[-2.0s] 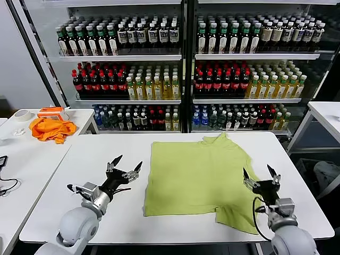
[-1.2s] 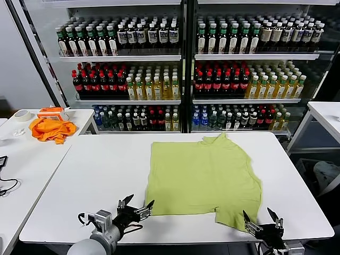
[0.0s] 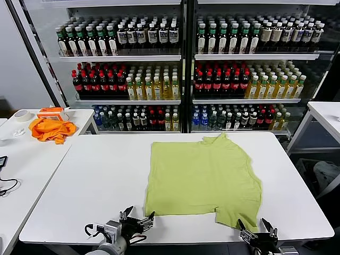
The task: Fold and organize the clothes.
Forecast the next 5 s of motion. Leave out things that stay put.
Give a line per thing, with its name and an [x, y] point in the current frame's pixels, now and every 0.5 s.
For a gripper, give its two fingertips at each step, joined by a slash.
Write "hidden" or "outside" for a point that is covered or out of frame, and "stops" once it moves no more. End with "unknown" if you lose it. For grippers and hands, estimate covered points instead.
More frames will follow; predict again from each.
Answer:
light green t-shirt: [202, 180] [202, 180] [202, 180] [202, 180] [201, 182] [198, 186] [197, 188] [198, 179] stops
robot's left gripper: [132, 207]/[153, 212] [132, 206]/[153, 211] [139, 208]/[152, 212] [146, 210]/[148, 211] [144, 207]/[146, 207] [132, 209]/[133, 209] [131, 201]/[133, 202] [138, 182]/[138, 182] [140, 174]/[141, 175] [140, 173]/[141, 173] [136, 171]/[141, 171]
robot's right gripper: [261, 221]/[239, 221] [259, 222]/[236, 221] [251, 224]/[239, 224] [246, 222]/[244, 222] [244, 219]/[243, 219] [240, 229]/[239, 229] [241, 212]/[240, 212] [241, 198]/[239, 198] [242, 190]/[240, 190] [239, 186]/[238, 186] [245, 183]/[236, 184]

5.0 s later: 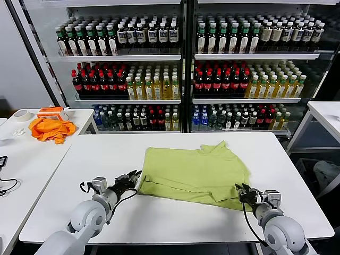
light green t-shirt: [197, 177] [197, 177] [197, 177] [197, 177] [197, 178] [197, 180] [192, 191] [190, 196] stops
robot's left gripper: [136, 171]/[141, 171] [127, 173]/[142, 175] [133, 183]/[151, 186] [137, 187]/[151, 190] [142, 189]/[146, 190] [140, 191]/[141, 191] [131, 202]/[132, 202] [128, 210]/[133, 211] [117, 191]/[133, 194] [119, 172]/[136, 174] [122, 163]/[138, 166]
robot's right gripper: [245, 183]/[236, 184] [261, 184]/[240, 185] [264, 198]/[243, 198] [256, 202]/[241, 201] [247, 202]/[245, 202] [247, 206]/[245, 206] [246, 218]/[244, 218] [252, 220]/[243, 221] [260, 195]/[238, 196] [242, 162]/[222, 162] [232, 155]/[214, 155]

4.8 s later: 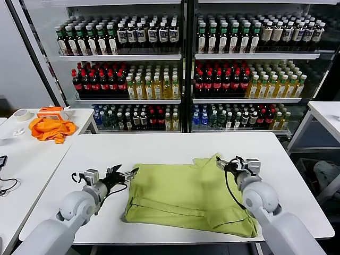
light green t-shirt: [190, 196] [190, 196] [190, 196] [190, 196] [190, 196] [188, 196] [186, 196] [185, 202] [186, 204] stops
robot's left gripper: [121, 165]/[137, 168] [124, 162]/[139, 165] [126, 161]/[142, 165] [130, 163]/[141, 165] [137, 166]/[138, 167] [135, 161]/[136, 161] [131, 167]/[132, 167] [134, 177]/[135, 178] [135, 180]/[135, 181] [133, 184]/[134, 184] [128, 179]/[136, 181]
robot's right gripper: [235, 156]/[216, 156] [229, 153]/[212, 153] [225, 153]/[208, 153] [221, 155]/[211, 154] [216, 156]/[215, 156] [214, 153]/[213, 153] [220, 158]/[219, 159] [223, 175]/[222, 175] [227, 182]/[226, 182] [227, 187]/[225, 188] [245, 185]/[231, 186]

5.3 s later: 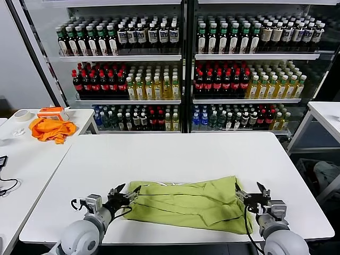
light green t-shirt: [188, 205] [188, 205] [189, 205] [187, 205] [164, 202] [124, 196] [131, 196] [138, 196] [143, 197] stops
robot's left gripper: [124, 185]/[139, 187] [123, 191]/[142, 192] [129, 193]/[139, 194] [136, 194]/[137, 194] [109, 185]/[110, 185] [65, 176]/[66, 176] [96, 171]/[97, 171] [124, 172]/[126, 172] [140, 174]/[141, 174] [149, 175]/[151, 175] [157, 174]/[165, 173]
robot's right gripper: [259, 184]/[238, 184] [267, 184]/[243, 184] [270, 185]/[246, 185] [272, 182]/[248, 182] [273, 178]/[249, 178] [273, 176]/[249, 177] [272, 179]/[249, 180] [274, 178]/[250, 179] stops

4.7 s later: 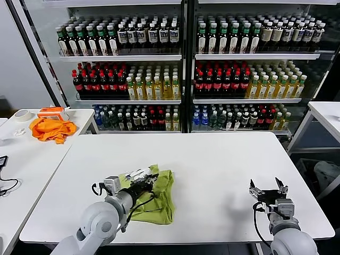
light green t-shirt: [145, 196] [144, 198] [144, 198] [144, 198] [144, 198] [135, 194] [121, 191] [93, 188] [99, 186] [114, 182] [62, 174]
robot's left gripper: [155, 175]/[157, 175] [142, 172]/[154, 170] [113, 182]/[132, 182] [110, 187]/[130, 188] [114, 191]/[126, 191] [123, 190]/[124, 190] [95, 175]/[97, 175] [58, 165]/[59, 165] [119, 173]/[120, 173] [106, 163]/[107, 163] [51, 152]/[52, 152]
robot's right gripper: [277, 178]/[253, 180] [276, 177]/[252, 178] [277, 175]/[253, 176] [278, 173]/[254, 174] [278, 174]/[254, 175] [278, 174]/[254, 175] [279, 172]/[254, 173] [281, 168]/[256, 169] [281, 168]/[256, 170] [278, 166]/[254, 168] [276, 168]/[252, 169]

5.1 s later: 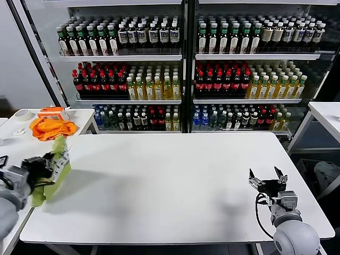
light green t-shirt: [51, 173] [95, 188] [123, 184] [144, 184] [152, 187] stops
robot's left gripper: [52, 153]/[53, 153] [102, 175]/[104, 175] [136, 172]/[137, 173] [153, 165]/[155, 165] [140, 148]/[152, 146] [96, 143]/[117, 145] [87, 152]/[109, 155] [86, 152]/[108, 156] stops
robot's right gripper: [276, 168]/[252, 170] [275, 167]/[251, 169] [275, 166]/[250, 168] [274, 168]/[250, 170] [273, 166]/[248, 168] [243, 168]/[221, 171] [206, 179]/[185, 181] [195, 185]/[175, 188] [190, 188]/[170, 190] [186, 191]/[168, 192] [177, 193]/[171, 194]

